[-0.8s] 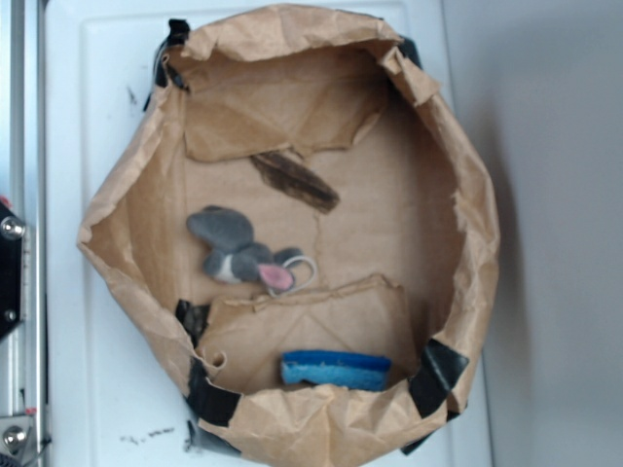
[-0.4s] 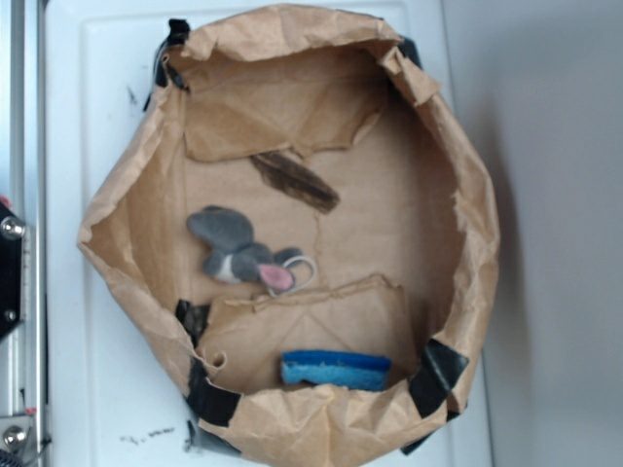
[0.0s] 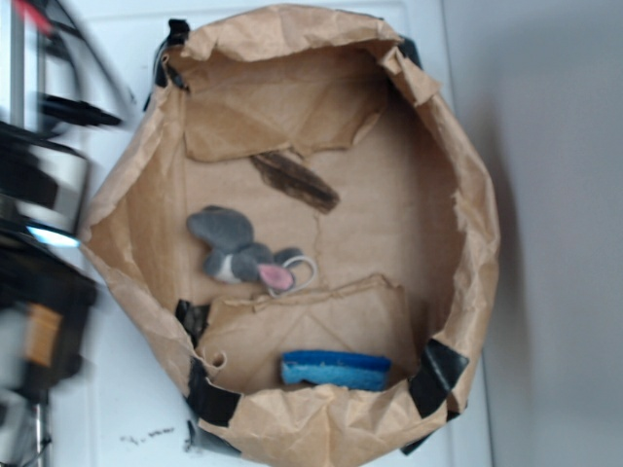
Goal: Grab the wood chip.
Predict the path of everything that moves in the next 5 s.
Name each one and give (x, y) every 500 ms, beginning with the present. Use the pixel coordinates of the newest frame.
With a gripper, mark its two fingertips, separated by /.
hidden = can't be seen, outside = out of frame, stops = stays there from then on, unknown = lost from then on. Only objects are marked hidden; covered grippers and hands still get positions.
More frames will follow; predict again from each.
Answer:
gray plush mouse: (243, 251) hidden hidden hidden hidden hidden (230, 212) (230, 212) (230, 216) (232, 222) (233, 226)
black robot gripper: outside (206, 316)/(329, 141) (226, 313)/(348, 137) (237, 309)/(356, 144) (238, 305)/(352, 161) (262, 273)/(343, 149) (282, 230)/(329, 133) (275, 216)/(314, 141) (274, 220)/(303, 160) (277, 225)/(300, 177) (282, 228)/(301, 187)

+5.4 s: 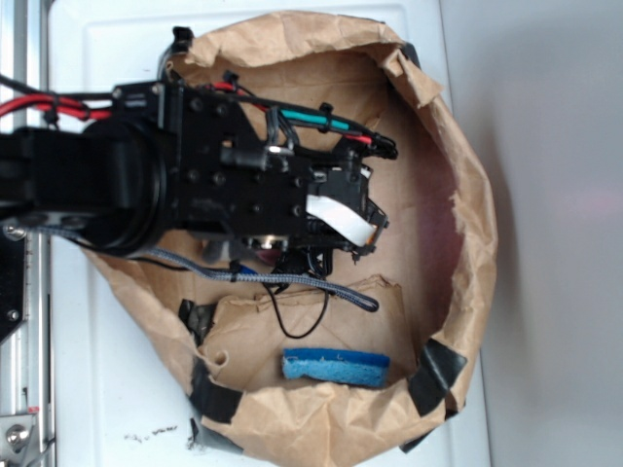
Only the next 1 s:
gray plush mouse: (235, 229) (232, 221) (230, 214)
black robot gripper: (286, 230)/(303, 195) (283, 228)/(299, 192) (277, 209)/(294, 171)

